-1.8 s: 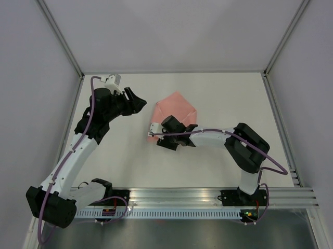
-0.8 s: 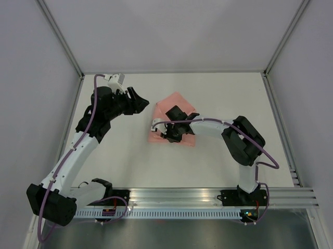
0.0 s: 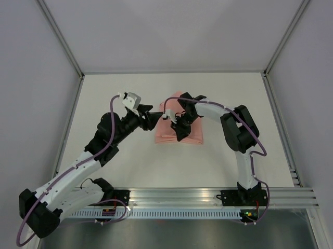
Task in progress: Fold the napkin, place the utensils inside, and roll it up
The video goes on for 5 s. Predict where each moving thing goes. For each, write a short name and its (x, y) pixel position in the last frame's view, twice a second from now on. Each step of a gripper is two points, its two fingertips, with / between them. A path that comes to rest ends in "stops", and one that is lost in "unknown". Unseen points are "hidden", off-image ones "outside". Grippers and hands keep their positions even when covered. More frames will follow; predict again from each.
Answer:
pink napkin: (180, 122) (184, 124) (188, 126) (190, 127) (192, 128) (194, 128) (193, 127) (192, 127) (191, 127) (189, 128) (186, 129)
robot's left gripper: (153, 106)/(162, 111) (166, 115)/(174, 124) (176, 132)/(181, 142) (181, 134)/(185, 145) (185, 137)/(187, 148) (188, 141)/(188, 146) (190, 146)/(190, 146) (192, 145)/(192, 145) (191, 144)/(191, 144) (190, 147)/(190, 147) (188, 150)/(189, 150)
robot's right gripper: (179, 140)/(179, 139) (182, 142)/(182, 141) (185, 144)/(186, 144) (187, 145)/(187, 145) (187, 146)/(187, 145) (190, 146)/(190, 145) (191, 146)/(192, 144) (196, 131)/(199, 127) (212, 122)/(216, 118) (207, 138)/(211, 130) (194, 152)/(195, 140)

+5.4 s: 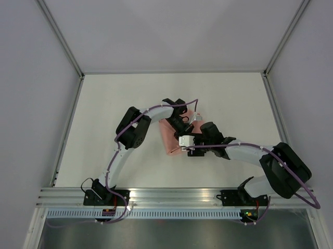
pink napkin: (184, 130) (184, 130) (185, 129) (188, 130) (191, 132) (194, 133) (194, 133) (195, 133) (196, 133) (199, 134) (202, 134)
robot's left gripper: (188, 150)/(188, 150) (187, 148)/(188, 149) (178, 129)/(181, 132) (169, 107)/(174, 110) (177, 122)/(184, 129) (190, 144)/(194, 153) (193, 150)/(195, 159) (194, 148)/(196, 155) (199, 151)/(200, 156) (200, 153)/(200, 155) (202, 152)/(202, 154)
robot's right gripper: (191, 151)/(191, 140) (190, 148)/(190, 145) (190, 147)/(190, 146) (192, 148)/(191, 147) (196, 154)/(196, 153) (197, 154)/(197, 154) (198, 154)/(198, 154) (198, 154)/(198, 153) (200, 154)/(200, 154) (201, 154)/(201, 154) (202, 148)/(203, 146)

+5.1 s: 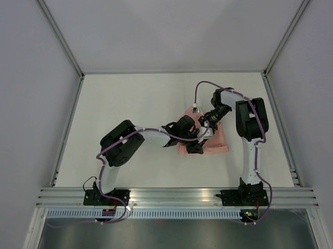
pink napkin: (202, 134) (201, 135) (198, 136) (197, 136) (194, 134) (193, 133) (196, 133) (201, 134) stops
robot's left gripper: (202, 152)/(202, 153) (200, 151)/(200, 153) (198, 153)/(198, 154) (197, 154)/(198, 155) (194, 152)/(195, 154) (185, 139)/(188, 141) (176, 125)/(181, 129) (188, 138)/(192, 146) (194, 144)/(197, 153) (199, 145)/(201, 153) (202, 149)/(202, 152)
robot's right gripper: (202, 142)/(203, 139) (213, 128)/(215, 122) (206, 156)/(206, 146) (199, 158)/(199, 148) (197, 154)/(197, 152) (195, 150)/(195, 149) (199, 151)/(199, 151) (201, 152)/(201, 152) stops

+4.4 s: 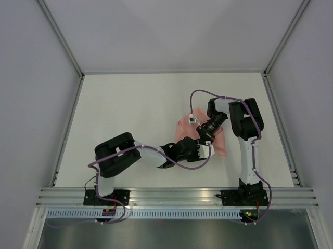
robot's left gripper: (199, 145)/(201, 153) (201, 148)/(202, 151) (202, 150)/(202, 152) (201, 149)/(201, 150) (199, 148)/(199, 149) (197, 150)/(198, 151) (197, 149)/(197, 150) (190, 141)/(193, 143) (180, 132)/(184, 135) (182, 133)/(187, 140) (194, 148)/(196, 156)
robot's right gripper: (201, 151)/(201, 151) (202, 151)/(202, 151) (203, 150)/(204, 148) (206, 134)/(207, 131) (209, 147)/(212, 137) (198, 151)/(199, 141) (198, 151)/(198, 149) (197, 148)/(197, 146) (197, 147)/(197, 147) (200, 150)/(200, 150) (200, 150)/(200, 150)

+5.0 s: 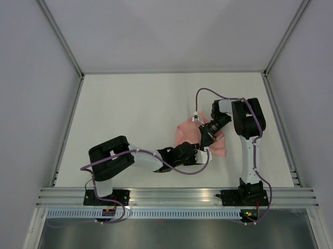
pink napkin: (201, 136) (202, 136) (203, 134) (204, 134) (203, 137) (201, 141) (199, 143) stops
robot's left gripper: (194, 148)/(196, 156) (197, 143)/(199, 151) (201, 148)/(201, 149) (202, 147)/(202, 148) (202, 149)/(202, 150) (199, 152)/(200, 153) (198, 157)/(198, 157) (197, 157)/(197, 158) (194, 151)/(196, 153) (181, 128)/(184, 131) (177, 125)/(182, 130)
robot's right gripper: (200, 150)/(200, 150) (201, 150)/(201, 150) (203, 149)/(203, 149) (204, 144)/(205, 140) (213, 125)/(217, 120) (218, 141)/(222, 132) (205, 161)/(206, 149) (203, 160)/(203, 155) (201, 158)/(201, 154) (201, 156)/(201, 153) (201, 154)/(201, 153)

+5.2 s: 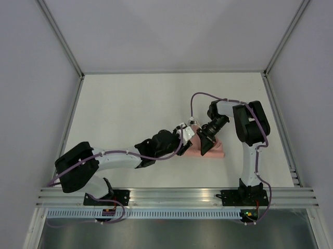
robot's left gripper: (187, 135)/(192, 143) (195, 144)/(198, 153) (197, 148)/(199, 157) (199, 150)/(200, 154) (200, 151)/(201, 153) (199, 150)/(200, 152) (199, 150)/(200, 151) (199, 151)/(199, 152) (197, 150)/(198, 152) (191, 138)/(193, 141) (177, 119)/(182, 123)
robot's right gripper: (201, 154)/(201, 153) (201, 154)/(202, 153) (201, 154)/(202, 153) (202, 153)/(202, 152) (203, 149)/(203, 146) (213, 133)/(215, 127) (211, 152)/(213, 140) (200, 157)/(201, 144) (200, 151)/(200, 148) (199, 151)/(199, 149) (198, 148)/(198, 147)

